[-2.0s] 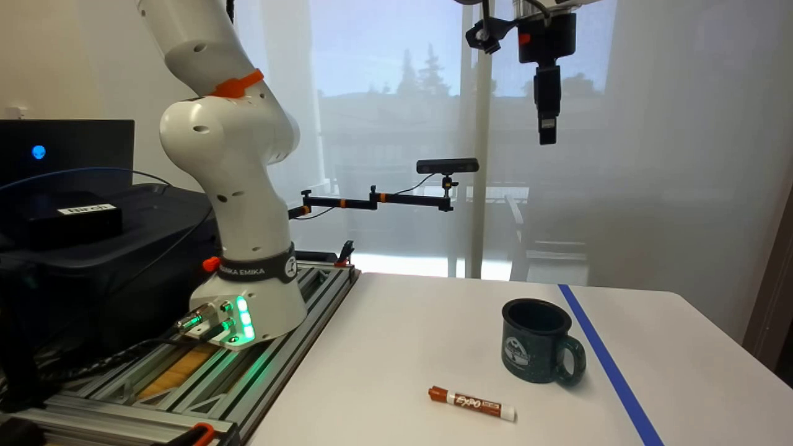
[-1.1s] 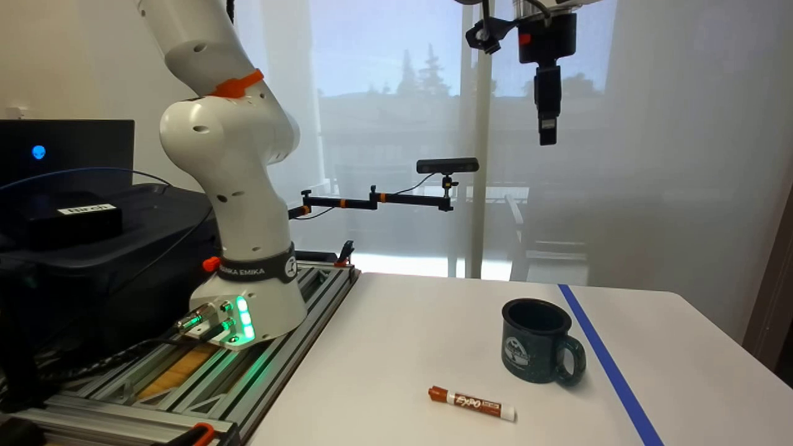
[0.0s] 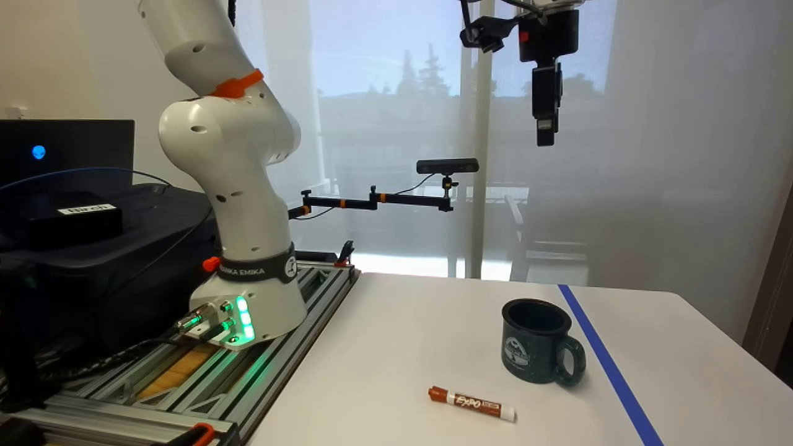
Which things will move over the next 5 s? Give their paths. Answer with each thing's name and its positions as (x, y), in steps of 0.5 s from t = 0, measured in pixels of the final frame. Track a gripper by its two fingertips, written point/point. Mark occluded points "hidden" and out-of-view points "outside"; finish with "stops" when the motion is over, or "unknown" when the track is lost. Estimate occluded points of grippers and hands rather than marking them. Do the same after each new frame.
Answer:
gripper: (547, 145)/(551, 134) (542, 146)/(550, 135) (540, 138)/(564, 126) (519, 148)/(540, 137) (510, 156)/(526, 145) (509, 157)/(520, 145) (512, 158)/(518, 146) (513, 161)/(516, 149) (517, 157)/(517, 146) (528, 150)/(532, 140) (528, 150)/(532, 140)

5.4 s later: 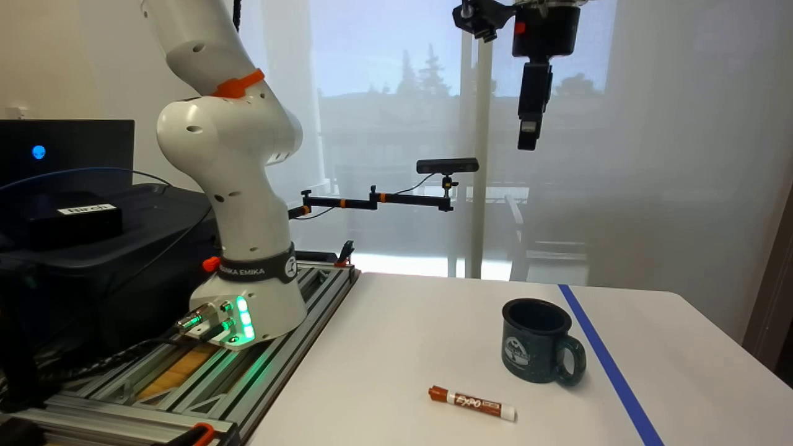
gripper: (528, 150)/(532, 140) (528, 150)/(532, 140) (528, 150)/(532, 140) (528, 150)/(532, 140) (528, 150)/(532, 140) (528, 150)/(532, 140) (528, 150)/(532, 140) (528, 150)/(532, 140) (527, 155)/(533, 144) (533, 157)/(538, 146) (543, 156)/(544, 146)

